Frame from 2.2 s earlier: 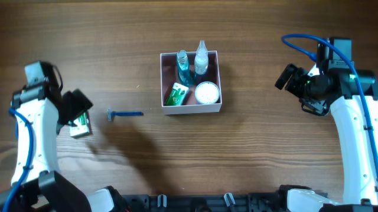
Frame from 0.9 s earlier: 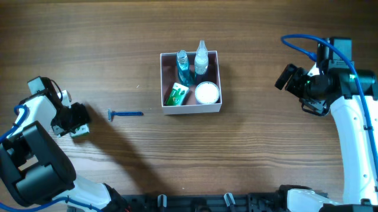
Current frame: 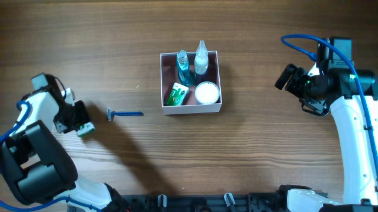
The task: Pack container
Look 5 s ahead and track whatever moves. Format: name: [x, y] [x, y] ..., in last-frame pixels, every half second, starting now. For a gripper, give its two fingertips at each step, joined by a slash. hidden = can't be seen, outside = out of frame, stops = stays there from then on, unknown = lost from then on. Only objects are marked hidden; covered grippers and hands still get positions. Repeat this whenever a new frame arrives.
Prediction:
green and white soap box: [83, 123] [136, 92] [170, 84] [171, 85] [173, 86] [175, 90] [175, 93] stops
robot's left gripper: [80, 124]/[91, 119] [132, 92]/[146, 92] [163, 85]/[177, 86] [165, 85]/[178, 86] [167, 85]/[180, 86] [171, 88]/[184, 89] [166, 88]/[190, 89] [115, 99]/[143, 82] [115, 122]/[126, 94] [123, 128]/[131, 102] [125, 127]/[132, 102]

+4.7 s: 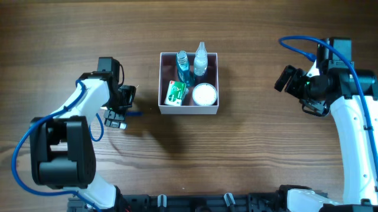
blue razor: [125, 114] [125, 114] [125, 113] [125, 114] [126, 115] [144, 88] hidden hidden hidden [171, 78] [171, 78]
robot's left gripper: [125, 126]/[132, 101] [125, 124]/[131, 105] [128, 116]/[129, 112] [128, 115]/[128, 114] [130, 119]/[131, 119] [147, 87]/[147, 87] [170, 84]/[170, 84] [168, 85]/[174, 87] [161, 83]/[177, 87] [113, 59]/[144, 55] [97, 67]/[126, 58]
robot's right gripper: [278, 84]/[305, 100] [278, 84]/[305, 100] [278, 85]/[305, 101] [278, 85]/[305, 101] [278, 85]/[305, 101] [278, 85]/[305, 101] [278, 86]/[305, 102] [278, 86]/[305, 102] [277, 86]/[306, 100] [261, 53]/[293, 57] [260, 44]/[292, 45]

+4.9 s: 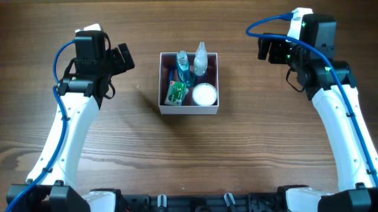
robot's left gripper: [96, 62]/[126, 54] [92, 78]/[124, 70] [89, 123]/[122, 117] [88, 124]/[121, 119] [89, 124]/[121, 119] [89, 124]/[121, 119] [89, 124]/[121, 119] [89, 124]/[121, 119] [89, 125]/[121, 119] [100, 116]/[131, 116] [106, 111]/[137, 115]
robot's right gripper: [260, 41]/[292, 42] [275, 54]/[311, 56] [281, 122]/[313, 125] [281, 125]/[313, 128] [278, 124]/[311, 124] [269, 109]/[304, 103] [262, 112]/[295, 105] stops

